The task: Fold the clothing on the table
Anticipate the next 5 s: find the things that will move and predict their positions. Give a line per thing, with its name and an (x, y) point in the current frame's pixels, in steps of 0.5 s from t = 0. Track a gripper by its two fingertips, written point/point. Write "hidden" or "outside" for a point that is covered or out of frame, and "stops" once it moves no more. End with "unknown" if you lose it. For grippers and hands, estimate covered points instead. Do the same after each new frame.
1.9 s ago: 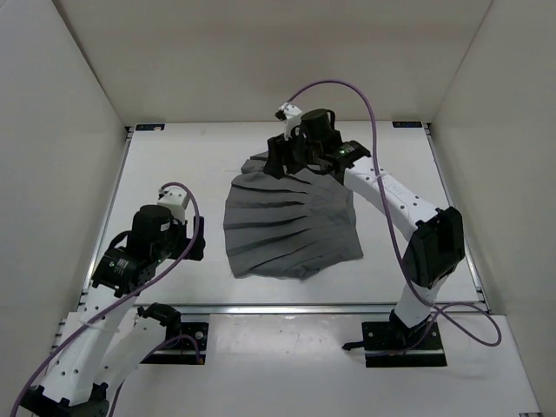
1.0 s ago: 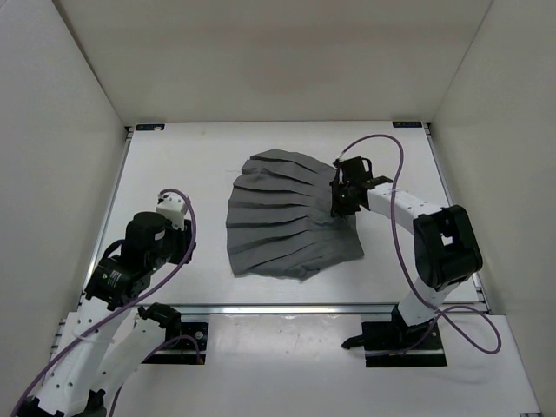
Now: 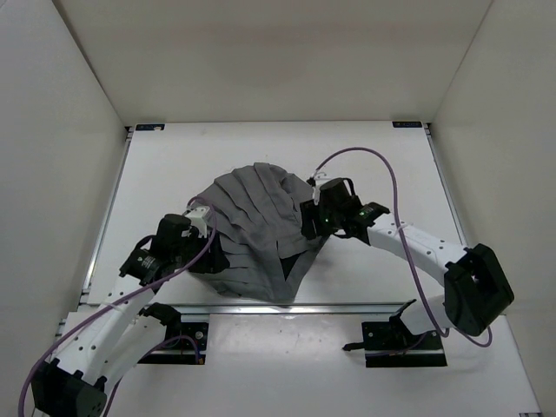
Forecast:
grey pleated skirt: (255, 234) (255, 234) (253, 233) (251, 231) (261, 228) (277, 224) (278, 219) (279, 202) (282, 211) (282, 211) (285, 199)
robot's left gripper: (214, 262)/(230, 264) (217, 259)/(233, 260) (218, 260)/(234, 261) (218, 260)/(234, 261) (223, 267)/(240, 269) (230, 277)/(250, 277) (250, 266)/(250, 266) (212, 187)/(226, 185) (213, 257)/(234, 255) (233, 259)/(246, 256) (233, 220)/(233, 220)
robot's right gripper: (303, 231)/(315, 226) (302, 250)/(315, 242) (301, 243)/(314, 236) (301, 235)/(303, 233) (323, 191)/(323, 191) (314, 205)/(314, 205) (315, 207)/(315, 207) (328, 231)/(328, 231) (331, 257)/(331, 257) (329, 259)/(329, 259) (336, 230)/(336, 230)

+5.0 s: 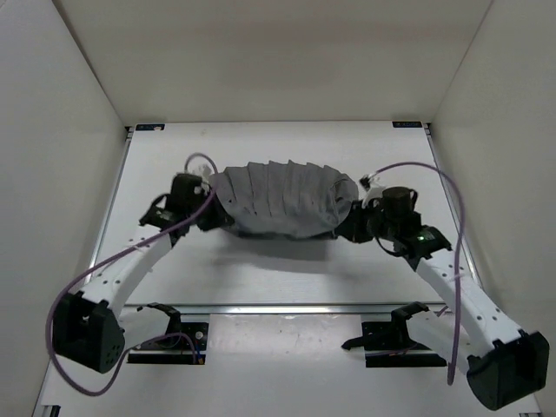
grey pleated skirt: (285, 199) (271, 199) (275, 142) (273, 184) (272, 216) (272, 216) (272, 218) (273, 223) (275, 229) (277, 235) (273, 231)
robot's left gripper: (232, 220)/(233, 220) (207, 146)/(208, 145) (208, 95)/(210, 94) (231, 242)/(232, 242) (223, 262)/(238, 259) (223, 276)/(239, 271) (232, 275)/(233, 275) (230, 265)/(230, 265) (218, 247)/(218, 247) (220, 236)/(220, 236) (206, 212)/(222, 202)
robot's right gripper: (336, 229)/(336, 229) (352, 163)/(352, 163) (334, 115)/(334, 115) (338, 230)/(338, 230) (337, 252)/(350, 254) (333, 261)/(343, 263) (336, 262)/(336, 262) (337, 258)/(337, 258) (348, 257)/(348, 257) (337, 240)/(337, 240) (327, 207)/(334, 210)

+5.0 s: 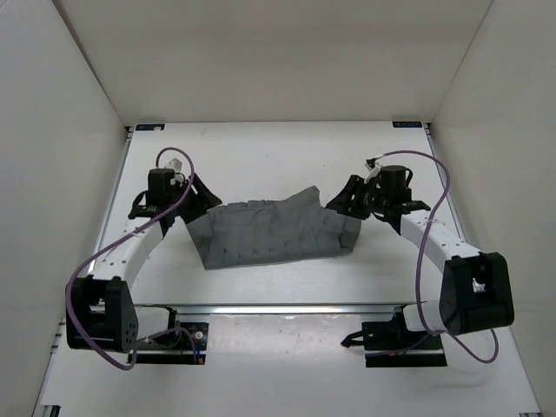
grey pleated skirt: (273, 231) (273, 231) (273, 231) (268, 229) (270, 228) (285, 228) (290, 219) (286, 217) (275, 221) stops
robot's left gripper: (205, 210)/(221, 200) (212, 246)/(228, 238) (210, 259)/(227, 252) (203, 265)/(221, 256) (202, 269)/(221, 259) (223, 260)/(225, 259) (258, 237)/(258, 237) (255, 240)/(255, 240) (251, 243)/(251, 243) (228, 231)/(241, 225) (212, 230)/(236, 224)
robot's right gripper: (328, 206)/(335, 209) (333, 218)/(345, 220) (343, 249)/(358, 256) (333, 248)/(333, 248) (336, 245)/(336, 245) (349, 244)/(349, 244) (365, 203)/(365, 203) (280, 219)/(280, 219) (257, 233)/(257, 233) (252, 240)/(260, 235) (287, 232)/(297, 228)

